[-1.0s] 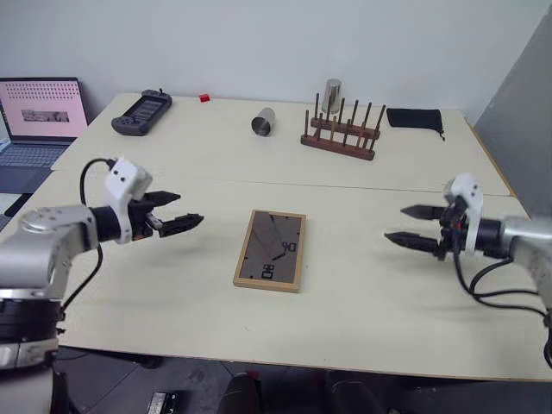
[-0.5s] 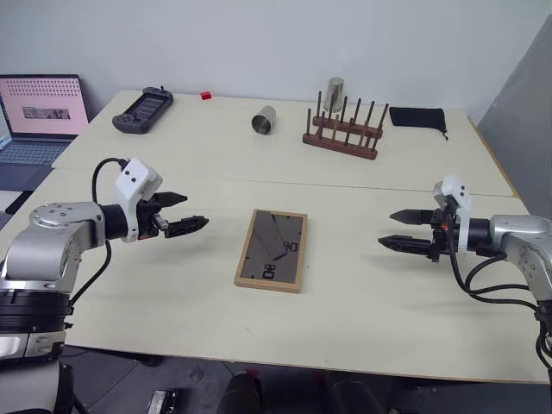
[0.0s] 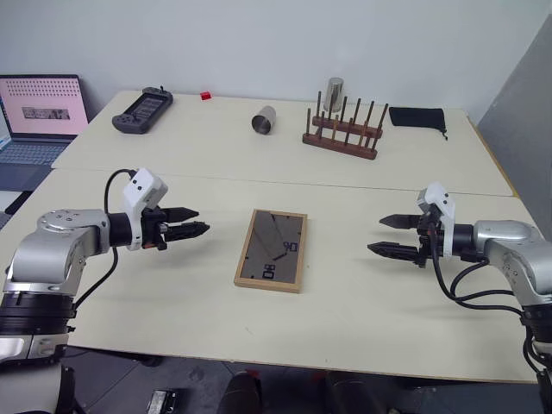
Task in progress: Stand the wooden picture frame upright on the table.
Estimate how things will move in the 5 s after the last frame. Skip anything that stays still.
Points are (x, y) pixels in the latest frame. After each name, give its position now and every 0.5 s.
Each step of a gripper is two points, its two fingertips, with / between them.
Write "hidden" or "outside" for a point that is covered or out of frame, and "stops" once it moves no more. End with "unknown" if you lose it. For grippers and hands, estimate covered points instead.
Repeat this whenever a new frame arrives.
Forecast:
wooden picture frame: (272, 250) (272, 250) (274, 250) (279, 251) (279, 251) (278, 251) (273, 249) (268, 247) (273, 234) (278, 219) (280, 215)
left gripper: (199, 213)/(210, 227) (217, 250)/(220, 249) (235, 257)/(237, 255) (242, 263)/(244, 260) (239, 261)/(243, 255) (240, 254)/(250, 244) (252, 259)/(261, 252) (264, 265)/(271, 260) (267, 254)/(273, 250) (269, 238)/(274, 234) (271, 233)/(276, 229)
right gripper: (379, 221)/(367, 247) (354, 235)/(346, 259) (325, 251)/(323, 259) (315, 255)/(313, 257) (320, 254)/(319, 255) (319, 252)/(317, 253) (310, 252)/(308, 253) (300, 252)/(298, 253) (302, 231)/(295, 239) (302, 205)/(288, 220) (305, 189)/(287, 212)

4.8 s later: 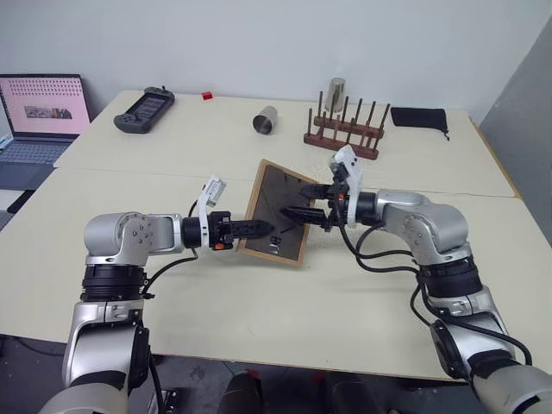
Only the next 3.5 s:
wooden picture frame: (279, 213) (281, 217) (284, 221) (290, 222) (295, 223) (306, 191) (310, 182) (305, 195)
left gripper: (270, 232)/(275, 228) (272, 234)/(277, 230) (274, 236)/(279, 232) (278, 236)/(283, 233) (281, 234)/(285, 230) (244, 210)/(262, 215) (231, 201)/(258, 218) (236, 205)/(263, 226)
right gripper: (299, 191)/(279, 210) (315, 187)/(299, 214) (330, 183)/(318, 218) (325, 189)/(321, 221) (310, 201)/(313, 222) (319, 189)/(315, 202) (316, 195)/(311, 201) (310, 210)/(305, 212)

